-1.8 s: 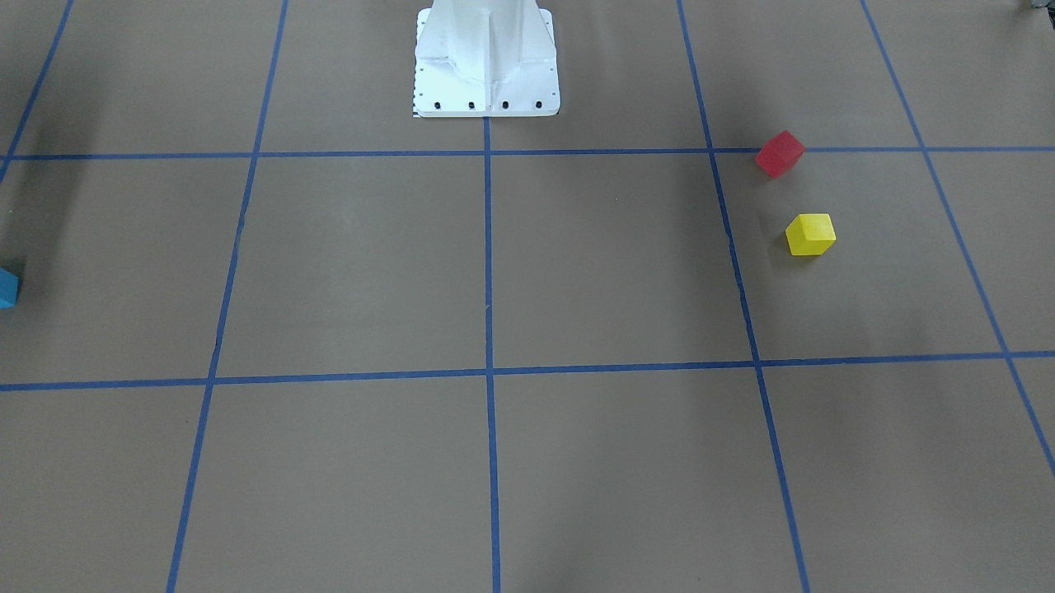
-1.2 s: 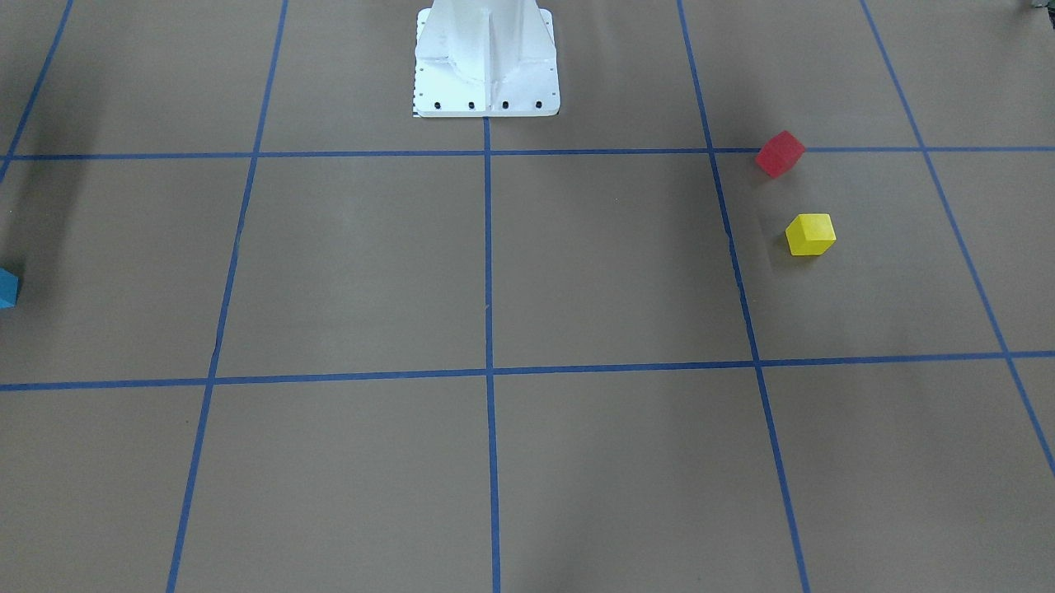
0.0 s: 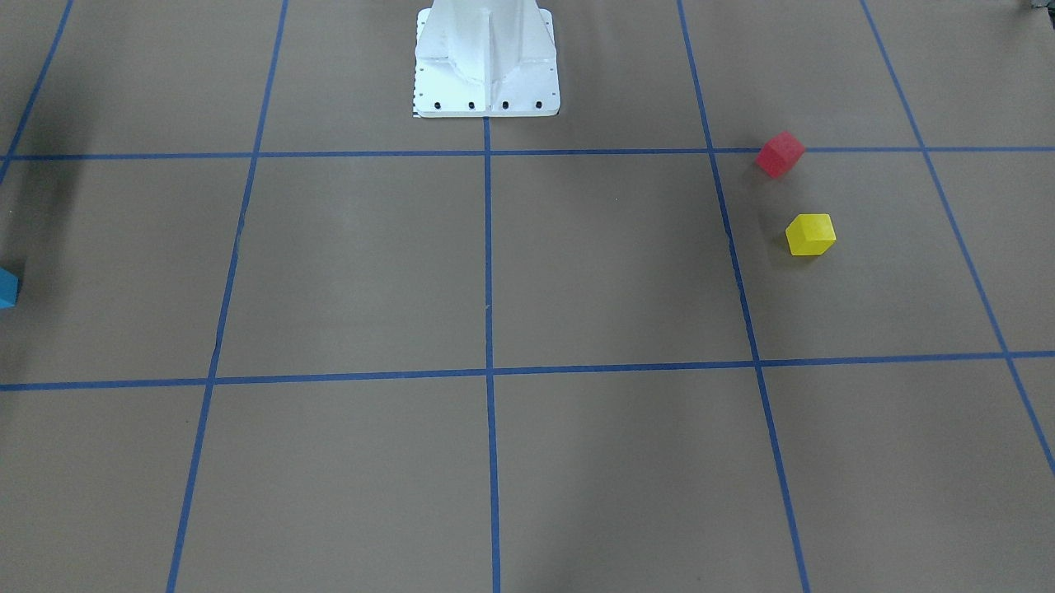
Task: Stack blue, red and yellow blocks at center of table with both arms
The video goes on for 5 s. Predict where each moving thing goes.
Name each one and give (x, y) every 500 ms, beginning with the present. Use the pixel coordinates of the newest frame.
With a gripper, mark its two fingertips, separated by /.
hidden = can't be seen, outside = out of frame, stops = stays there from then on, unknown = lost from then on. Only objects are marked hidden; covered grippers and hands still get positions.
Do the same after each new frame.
blue block: (2, 288) (2, 288) (2, 288) (2, 288) (5, 291) (90, 305) (225, 326) (388, 312) (467, 295) (484, 286) (490, 283)
robot's right gripper: outside outside outside (7, 284)/outside (15, 291)/outside (56, 320)/(17, 332) (222, 340)/(183, 346) (422, 311)/(386, 308) (496, 293)/(462, 292) (508, 286)/(473, 286) (502, 306)/(439, 307)

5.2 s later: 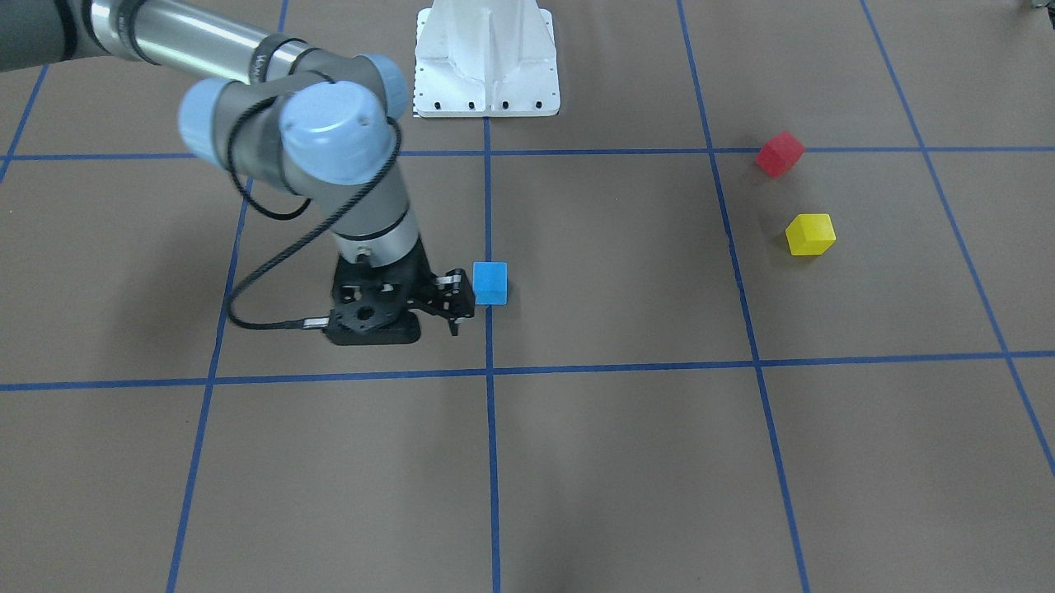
robot's left gripper: outside outside/(1017, 178) (960, 202)/(902, 190) (879, 208)/(825, 200) (818, 181)/(766, 164) (820, 170)/(773, 144) (795, 161)/(756, 130) (789, 161)/(752, 129) (786, 158)/(750, 125) (789, 156)/(753, 123) (795, 162)/(757, 129)
robot's right gripper: (456, 331)/(387, 334) (165, 355)/(77, 373) outside outside stops

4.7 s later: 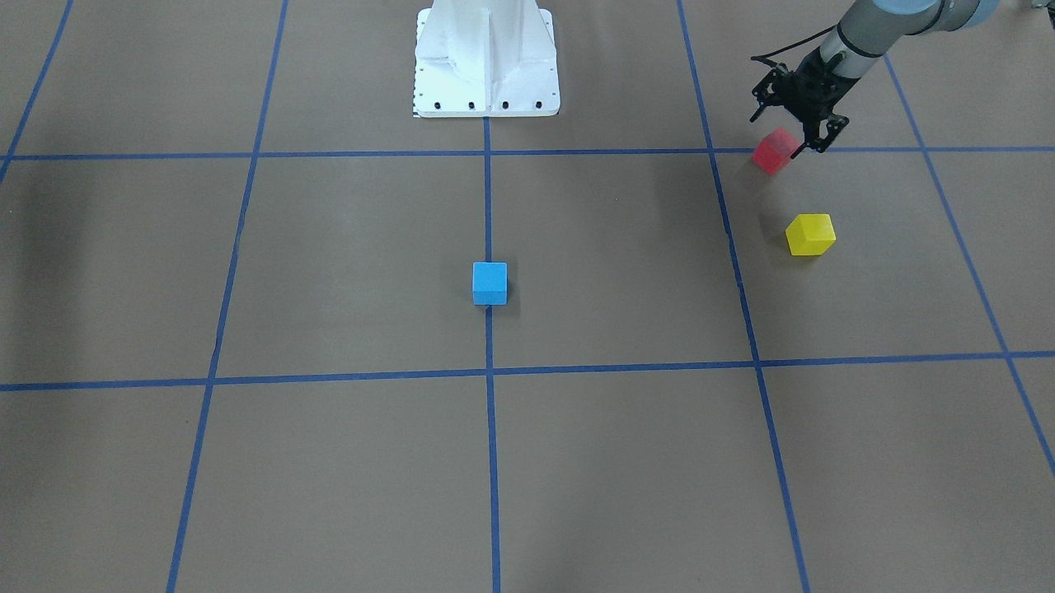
red block: (775, 152) (775, 152) (774, 151) (769, 148) (743, 158) (635, 189) (520, 220) (502, 245) (486, 268) stops
robot's left gripper: (791, 157)/(754, 124) (794, 165)/(756, 133) (795, 172)/(759, 143) (782, 169)/(760, 151) (749, 174)/(724, 158) (657, 202)/(626, 189) (539, 233)/(502, 226) (502, 278)/(466, 274) stops

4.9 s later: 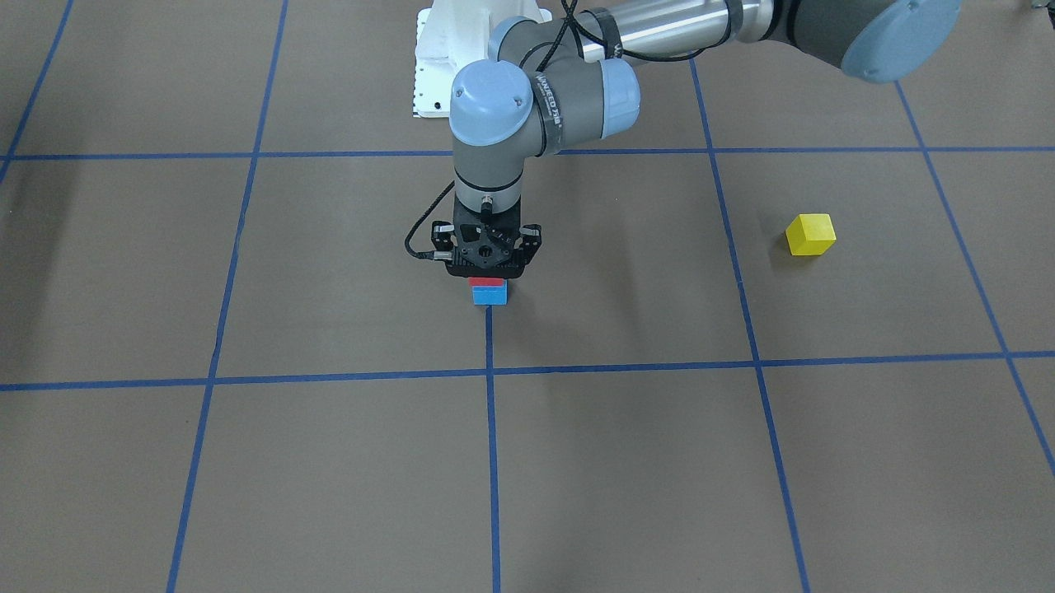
robot's left gripper: (504, 279)/(469, 277) (506, 283)/(471, 282) (510, 283)/(470, 282) (511, 281)/(466, 279) (505, 281)/(470, 279) (507, 280)/(472, 278) (513, 278)/(478, 275) (509, 273)/(474, 270) (506, 269)/(472, 265) (515, 263)/(456, 255) (567, 245)/(504, 229)

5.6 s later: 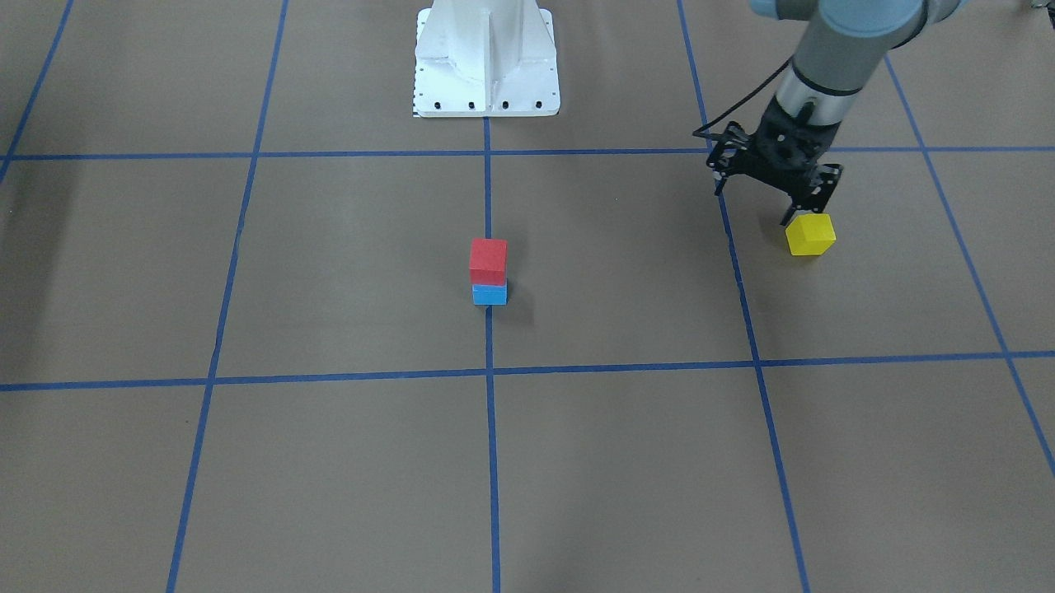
yellow block: (809, 234) (809, 234) (809, 234) (809, 234) (809, 234) (806, 232) (798, 227) (758, 223) (662, 224) (531, 229) (513, 236)
robot's left gripper: (785, 222)/(725, 195) (846, 207)/(786, 193) (854, 221)/(798, 218) (843, 228)/(789, 224) (838, 230)/(784, 226) (836, 237)/(786, 233) (810, 231)/(779, 228) (749, 224)/(714, 220) (649, 232)/(610, 228) (538, 230)/(500, 227) (512, 238)/(474, 235)

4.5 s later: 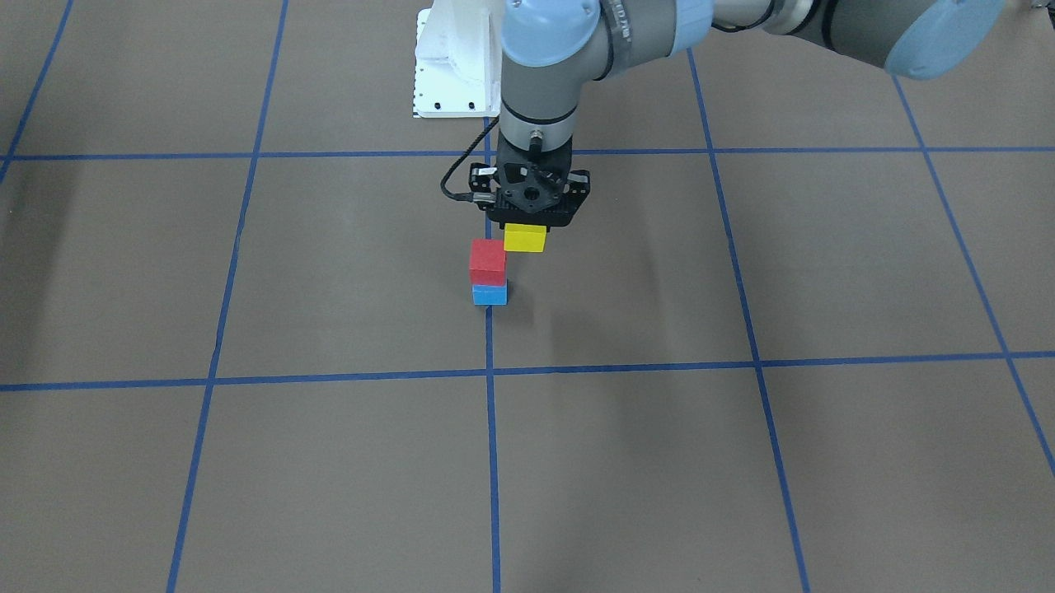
yellow block: (526, 229) (513, 237) (499, 245) (489, 249) (486, 244) stops
robot's left gripper: (536, 230)/(498, 227) (511, 238)/(474, 235) (509, 254)/(472, 251) (510, 253)/(473, 250) (507, 248)/(470, 245) (505, 246)/(469, 243) (513, 242)/(457, 236) (542, 215)/(477, 204) (741, 204)/(671, 183) (992, 198)/(916, 174) outside/(1011, 157)

